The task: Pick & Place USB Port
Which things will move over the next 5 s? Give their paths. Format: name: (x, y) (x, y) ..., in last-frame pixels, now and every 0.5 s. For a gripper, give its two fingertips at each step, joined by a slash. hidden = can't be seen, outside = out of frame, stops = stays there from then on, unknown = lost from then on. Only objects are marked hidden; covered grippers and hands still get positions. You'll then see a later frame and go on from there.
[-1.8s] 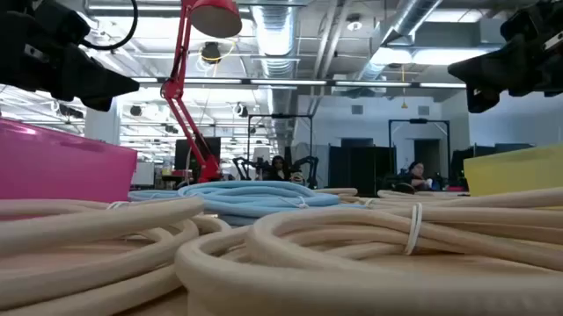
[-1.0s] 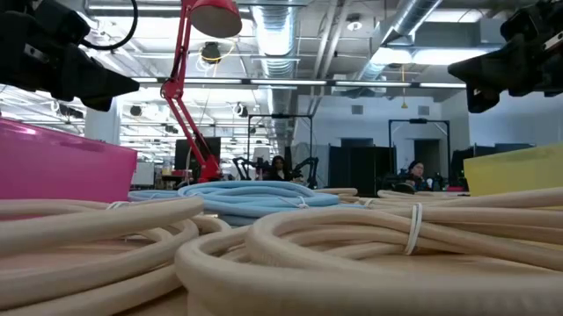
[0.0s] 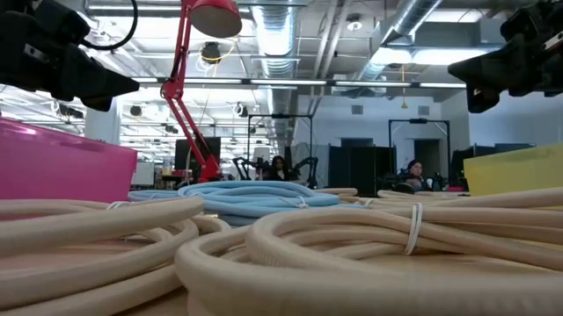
robot's left gripper: (138, 87)/(137, 86) (138, 87)/(137, 86) (138, 86)/(137, 85) (144, 86)/(144, 84) (145, 77)/(145, 76) (146, 78)/(145, 76) (147, 50)/(146, 50) outside outside outside outside
robot's right gripper: (449, 71)/(449, 71) (449, 71)/(449, 71) (449, 71)/(449, 71) (448, 70)/(448, 70) (448, 69)/(448, 69) (445, 70)/(445, 70) (452, 19)/(452, 19) outside outside (441, 62)/(441, 62) (436, 108)/(436, 108)

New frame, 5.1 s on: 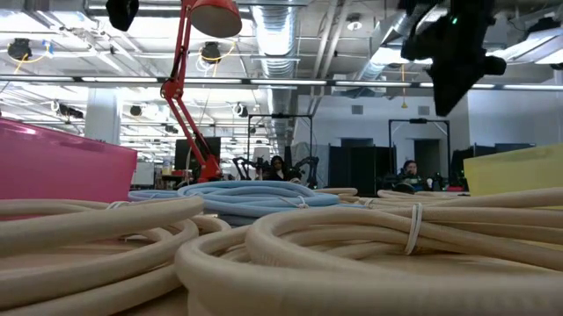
coiled beige cable: (426, 198) (426, 198) (426, 198) (429, 186) (430, 161) (436, 65) (485, 22) (546, 36) (561, 112) hidden hidden
robot's right gripper: (439, 116)/(440, 116) (430, 155)/(442, 150) (433, 194)/(440, 187) (439, 210)/(441, 205) (430, 178)/(430, 177) (430, 79)/(432, 79) (486, 47)/(487, 48) outside outside outside outside

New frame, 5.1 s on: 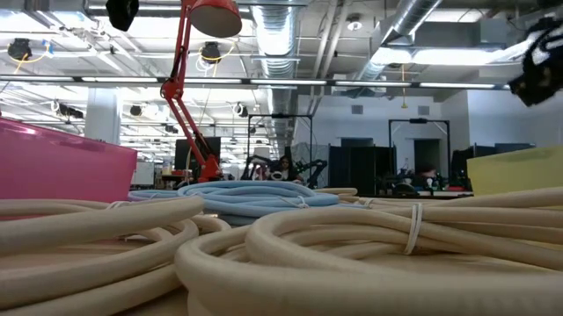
coiled beige cable: (324, 197) (324, 197) (324, 197) (324, 197) (324, 197) (324, 197) (322, 199) (325, 199) (309, 165) (348, 108) (401, 47)
robot's right gripper: outside (539, 86)/(549, 99) (379, 8)/(383, 26) (347, 33)/(354, 47) (337, 101)/(348, 112) (343, 155)/(357, 162) (347, 197)/(362, 203) (345, 207)/(347, 208) (332, 167)/(332, 167) (355, 71)/(355, 71) (423, 48)/(423, 48)

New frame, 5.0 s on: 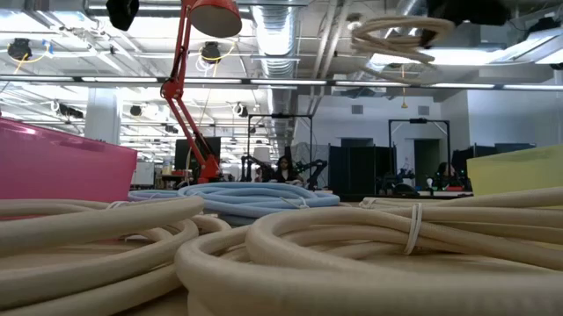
coiled beige cable: (401, 47) (452, 33) (521, 37) hidden hidden hidden hidden hidden hidden hidden hidden
robot's left gripper: outside outside outside outside outside outside outside outside (186, 19)/(186, 19) (186, 85)/(187, 82) (185, 128)/(186, 123)
robot's right gripper: (423, 48)/(423, 48) (480, 34)/(480, 34) outside outside outside outside outside (433, 50)/(441, 59) (401, 60)/(410, 66) (398, 64)/(407, 70) (397, 65)/(406, 70)

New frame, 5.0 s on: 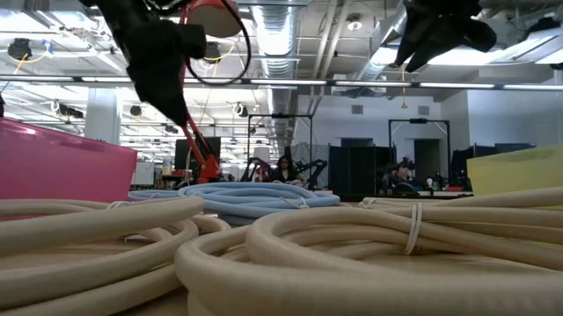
coiled blue cable: (179, 200) (179, 200) (179, 200) (179, 200) (186, 196) (187, 162) (170, 89) (154, 16) hidden hidden hidden
robot's left gripper: (185, 128)/(186, 123) (180, 164)/(183, 164) (174, 188)/(178, 190) (177, 206)/(181, 209) (182, 210)/(183, 211) (206, 162)/(208, 163) (205, 73)/(207, 71) (152, 53)/(153, 50) (87, 67)/(88, 63) outside outside
robot's right gripper: (397, 65)/(406, 70) (396, 64)/(405, 70) (396, 64)/(405, 70) (397, 65)/(406, 70) (397, 65)/(406, 70) (396, 65)/(405, 70) (397, 66)/(406, 71) (395, 71)/(404, 76) (396, 72)/(405, 76) (404, 77)/(413, 80) (404, 77)/(413, 80)

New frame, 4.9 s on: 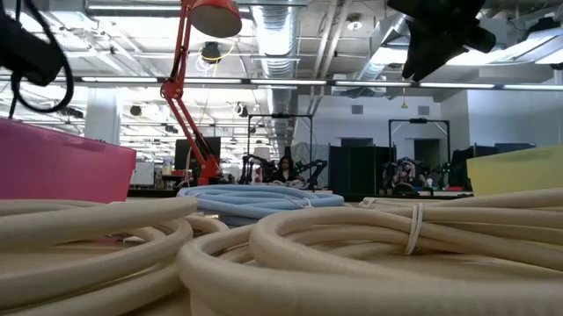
pink plastic bin: (61, 179) (52, 179) (42, 180) stops
robot's left gripper: outside outside outside outside (61, 61)/(61, 60) (175, 62)/(175, 62) (219, 66)/(219, 66) (242, 91)/(242, 91) (259, 88)/(259, 88) (237, 108)/(237, 108) (237, 149)/(237, 149)
robot's right gripper: (404, 77)/(413, 80) (404, 77)/(413, 80) (404, 77)/(413, 80) (404, 77)/(412, 80) (404, 77)/(412, 80) (404, 77)/(412, 80) (404, 77)/(413, 80) (412, 81)/(420, 83) (424, 85)/(431, 85) (417, 83)/(425, 84) (415, 82)/(424, 84)

